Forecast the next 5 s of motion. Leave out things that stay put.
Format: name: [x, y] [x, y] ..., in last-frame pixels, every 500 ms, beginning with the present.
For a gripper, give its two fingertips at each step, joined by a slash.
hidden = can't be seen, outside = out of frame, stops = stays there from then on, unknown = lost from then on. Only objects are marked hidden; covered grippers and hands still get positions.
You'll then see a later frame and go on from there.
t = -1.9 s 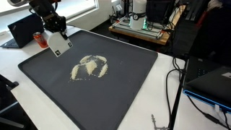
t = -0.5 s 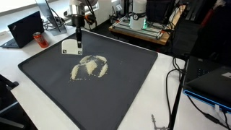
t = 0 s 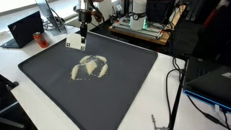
white plastic scraper: [76, 42] [82, 40] [84, 39] [85, 38] [85, 37] [82, 37] [80, 37] [75, 36] [70, 31] [64, 26] [64, 28]
gripper: [83, 43]/[83, 43] [89, 41]/[89, 41] [95, 37]/[95, 37] [96, 38]/[96, 38] [92, 39]/[92, 39] [89, 37]/[89, 38] [86, 38]/[87, 39] [82, 38]/[82, 38] [70, 31]/[70, 31] [63, 15]/[63, 15] [73, 25]/[74, 26]

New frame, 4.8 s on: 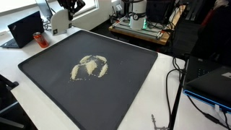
white plastic scraper: [61, 22] [68, 36] [72, 48] [70, 57] [70, 63] [69, 68] [69, 69] [69, 68] [69, 67] [69, 66] [68, 65]
gripper: [68, 18]/[69, 19] [77, 33]/[78, 34] [79, 44]/[79, 44] [77, 54]/[77, 54] [76, 62]/[76, 62] [77, 66]/[77, 66] [76, 65]/[77, 65] [76, 64]/[76, 65] [76, 63]/[76, 63] [75, 61]/[75, 61] [74, 60]/[74, 60]

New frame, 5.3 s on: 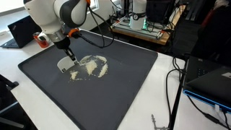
white plastic scraper: [67, 64] [66, 60] [67, 50] [72, 47] [80, 50] [86, 54] [88, 64] [90, 69] [89, 71] [78, 67] [66, 62]
gripper: [74, 59]/[74, 60] [72, 56]/[72, 56] [74, 46]/[74, 46] [77, 41]/[78, 42] [83, 45]/[84, 45] [89, 48]/[90, 48] [91, 57]/[92, 57] [93, 63]/[94, 63] [95, 66]/[95, 66] [84, 64]/[85, 64] [74, 57]/[74, 58]

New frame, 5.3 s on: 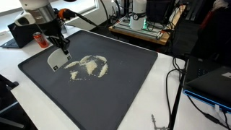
white plastic scraper: [59, 60] [53, 54] [56, 54] [61, 54] [65, 52] [71, 44] [77, 39] [79, 35] [82, 32] [83, 28] [83, 24]
gripper: [66, 53]/[67, 53] [61, 49]/[61, 49] [61, 51]/[61, 51] [67, 53]/[68, 53] [72, 52]/[72, 52] [76, 45]/[76, 45] [84, 41]/[83, 41] [87, 37]/[87, 37] [89, 34]/[89, 34] [86, 25]/[86, 25] [92, 18]/[92, 18]

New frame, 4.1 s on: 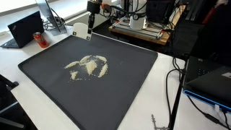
white plastic scraper: [82, 31] [83, 28] [83, 24] [83, 28] [80, 48] [80, 58] [81, 60] [86, 62] [90, 62] stops
gripper: [89, 34]/[89, 34] [87, 24]/[87, 24] [92, 18]/[92, 18] [90, 27]/[90, 27] [84, 43]/[84, 43] [81, 52]/[82, 52] [80, 54]/[81, 54] [83, 57]/[83, 56] [85, 57]/[85, 57] [85, 58]/[85, 58] [85, 60]/[85, 60]

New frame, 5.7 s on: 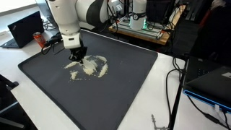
white plastic scraper: [89, 66] [87, 67] [84, 68] [82, 69] [79, 71] [78, 71] [80, 68] [87, 65] [96, 66] [104, 68] [113, 70]
gripper: [82, 63]/[82, 63] [80, 64]/[81, 64] [79, 65]/[79, 65] [77, 66]/[77, 66] [74, 66]/[75, 66] [74, 67]/[75, 66] [76, 63]/[76, 63] [82, 60]/[82, 60] [90, 60]/[91, 59] [98, 61]/[98, 61] [106, 64]/[107, 63]

